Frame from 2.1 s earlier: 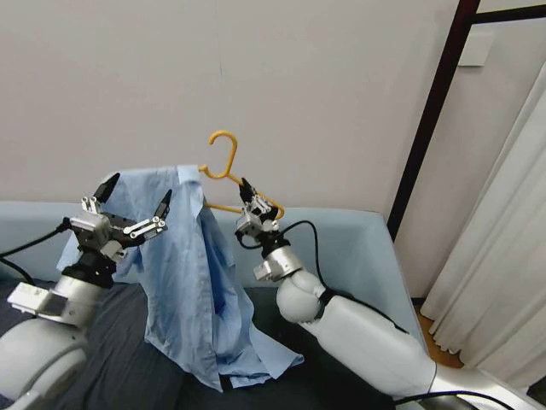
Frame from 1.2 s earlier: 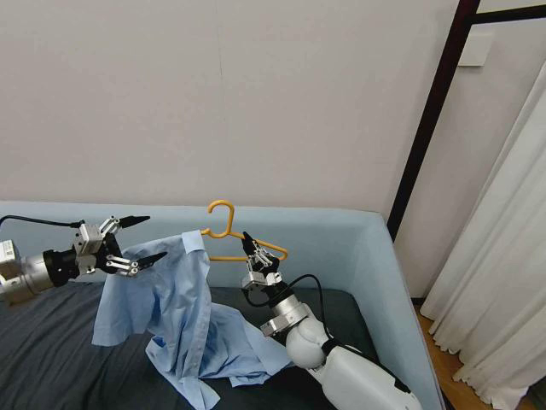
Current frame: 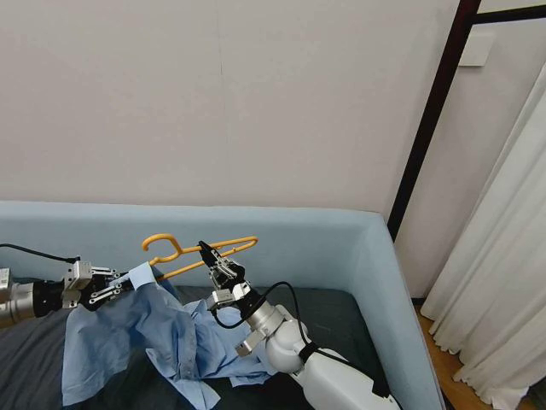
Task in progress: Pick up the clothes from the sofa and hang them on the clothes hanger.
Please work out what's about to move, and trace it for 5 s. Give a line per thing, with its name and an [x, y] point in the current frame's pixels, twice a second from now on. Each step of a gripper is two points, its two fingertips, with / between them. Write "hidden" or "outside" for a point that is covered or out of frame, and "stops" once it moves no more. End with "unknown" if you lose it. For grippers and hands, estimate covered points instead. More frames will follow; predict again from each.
light blue shirt: [167, 337] [171, 340] [164, 337] [163, 341] [159, 350] [159, 351] [160, 352] [163, 354] [164, 354] stops
orange clothes hanger: [174, 261] [170, 261] [154, 253] [153, 262] [147, 286] [145, 287] [143, 288] [146, 290] [149, 290] stops
robot's left gripper: [146, 274]/[146, 277] [144, 279]/[145, 281] [131, 274]/[132, 274] [131, 279]/[131, 280] [122, 308]/[122, 309] [124, 311]/[124, 312] [121, 308]/[121, 309] [124, 312]/[125, 313] [127, 311]/[127, 311] stops
robot's right gripper: [203, 246]/[202, 247] [205, 247]/[199, 252] [213, 286]/[188, 311] [261, 308]/[238, 328] [251, 310]/[231, 331] [249, 309]/[230, 329] [276, 312]/[261, 328] [265, 309]/[248, 321] [257, 326]/[237, 342] [256, 332]/[247, 341] [249, 334]/[249, 334]

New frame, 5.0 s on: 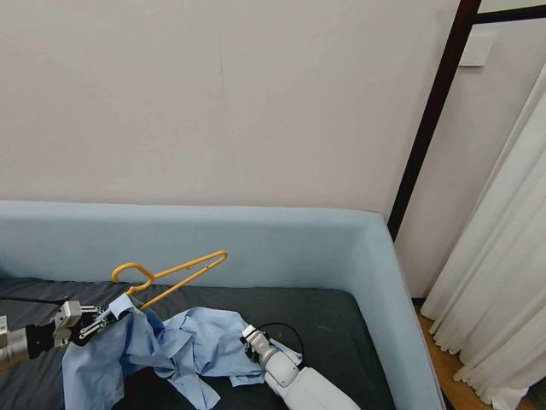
light blue shirt: [168, 353] [169, 337] [203, 314] [231, 331] [231, 359] [228, 359] [225, 359] [223, 359] [223, 357] [223, 357] [231, 349]
orange clothes hanger: [150, 288] [155, 261] [166, 236] [196, 263] [203, 296] [199, 293] [195, 290] [190, 286] stops
robot's left gripper: [129, 309]/[129, 310] [137, 285]/[137, 286] [150, 255]/[151, 256] [189, 295]/[189, 296] [179, 312]/[179, 313] [178, 312]/[178, 313] [176, 309]/[176, 310] [175, 306]/[175, 306] stops
robot's right gripper: [249, 334]/[249, 334] [239, 291]/[239, 291] [271, 247]/[271, 247] [324, 294]/[323, 294] [323, 379]/[323, 379] [301, 375]/[291, 386] [280, 318]/[260, 338] [268, 321]/[257, 348] [259, 319]/[251, 338] [251, 331]/[250, 335] [256, 315]/[256, 315]

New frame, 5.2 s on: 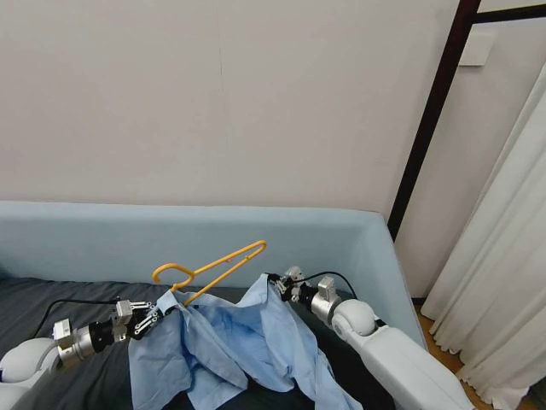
light blue shirt: [234, 346] [232, 336] [231, 326] [228, 326] [225, 327] [229, 327] [232, 325] [231, 323] [229, 322] [227, 322] [224, 321]
orange clothes hanger: [190, 284] [197, 287] [203, 290] [201, 287] [205, 288] [210, 286] [210, 284] [207, 281] [206, 280] [204, 280] [201, 278]
robot's left gripper: [176, 302]/[176, 303] [183, 308]/[183, 308] [186, 308]/[186, 309] [180, 308]/[180, 309] [187, 307]/[188, 308] [192, 306]/[192, 307] [196, 304]/[197, 304] [189, 299]/[190, 299] [191, 300]/[191, 300] [187, 295]/[187, 295] [184, 295]/[184, 295]
robot's right gripper: [265, 282]/[265, 282] [277, 243]/[277, 243] [281, 226]/[281, 227] [276, 218]/[276, 218] [251, 238]/[251, 238] [231, 262]/[231, 262] [227, 293]/[227, 293] [239, 311]/[239, 312] [232, 326]/[232, 326] [230, 336]/[230, 336] [230, 322]/[225, 332]

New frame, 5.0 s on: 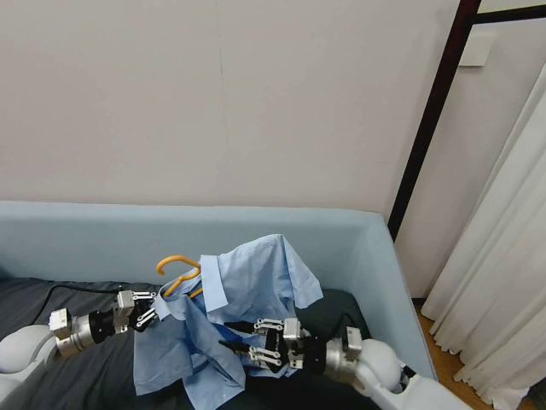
light blue shirt: [224, 321] [219, 327] [213, 339] [212, 345] [212, 348] [213, 344] [220, 306] [227, 269] [243, 248] [262, 249] [242, 249]
orange clothes hanger: [201, 278] [199, 283] [199, 299] [200, 308] [201, 313] [202, 306] [207, 249] [212, 193] [226, 158] [243, 160] [221, 170]
robot's left gripper: [184, 295]/[184, 295] [175, 297]/[175, 298] [168, 315]/[168, 316] [168, 319]/[168, 319] [170, 323]/[170, 324] [171, 315]/[171, 320] [156, 260]/[160, 284] [130, 183]/[151, 210] [119, 180]/[152, 183] [195, 230]/[224, 257] [214, 233]/[244, 254]
robot's right gripper: [230, 322]/[225, 332] [278, 240]/[265, 273] [264, 263]/[257, 303] [248, 289]/[248, 325] [247, 307]/[248, 319] [248, 316]/[249, 319] [256, 276]/[255, 278] [266, 208]/[265, 211] [289, 169]/[288, 171] [305, 184]/[304, 186] [283, 189]/[281, 192]

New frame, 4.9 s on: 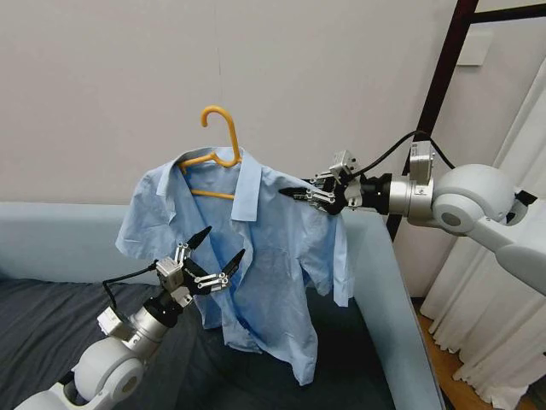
light blue shirt: [243, 249] [238, 253] [235, 255] [230, 255] [223, 246] [217, 229] [242, 220] [246, 217] [236, 217] [236, 227] [236, 230]
orange clothes hanger: [222, 170] [219, 172] [218, 174] [216, 174] [206, 167] [202, 138] [226, 127] [231, 128] [223, 137] [222, 139] [221, 143]
robot's left gripper: [210, 229]/[241, 250] [232, 236]/[259, 253] [237, 221]/[247, 227] [219, 204]/[220, 204] [212, 195]/[212, 195] [220, 219]/[227, 221] [213, 236]/[240, 247] [164, 192]/[201, 197] [170, 182]/[197, 183] [189, 183]/[196, 183] [214, 177]/[214, 177]
robot's right gripper: [285, 187]/[284, 190] [280, 191]/[279, 194] [278, 193]/[277, 195] [276, 191]/[275, 193] [273, 185]/[272, 188] [269, 167]/[268, 169] [297, 141]/[296, 143] [285, 146]/[284, 148] [280, 157]/[279, 159] [279, 160]/[278, 161] [277, 167]/[275, 169]

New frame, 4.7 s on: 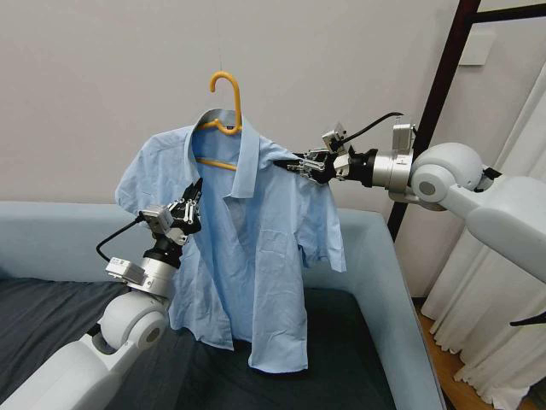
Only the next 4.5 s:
light blue shirt: [235, 229] [236, 231] [280, 218] [323, 205] [391, 189] [458, 174] [471, 160] [456, 153] [447, 156] [443, 162]
orange clothes hanger: [222, 139] [221, 146] [276, 120] [331, 95] [405, 77] [479, 59] [502, 49] [493, 44] [486, 46] [484, 50]
robot's left gripper: [199, 181]/[199, 181] [222, 182]/[222, 182] [192, 192]/[204, 192] [162, 244]/[194, 235] [170, 242]/[204, 232] [162, 236]/[197, 227] [148, 233]/[183, 223] [151, 231]/[186, 222] [144, 231]/[179, 221] [146, 232]/[181, 222]
robot's right gripper: [280, 160]/[278, 162] [278, 167]/[276, 169] [299, 141]/[298, 142] [373, 113]/[371, 113] [507, 81]/[502, 81] outside [506, 72]/[502, 73] [508, 68]/[503, 69] [483, 79]/[479, 79] [481, 77]/[477, 77]

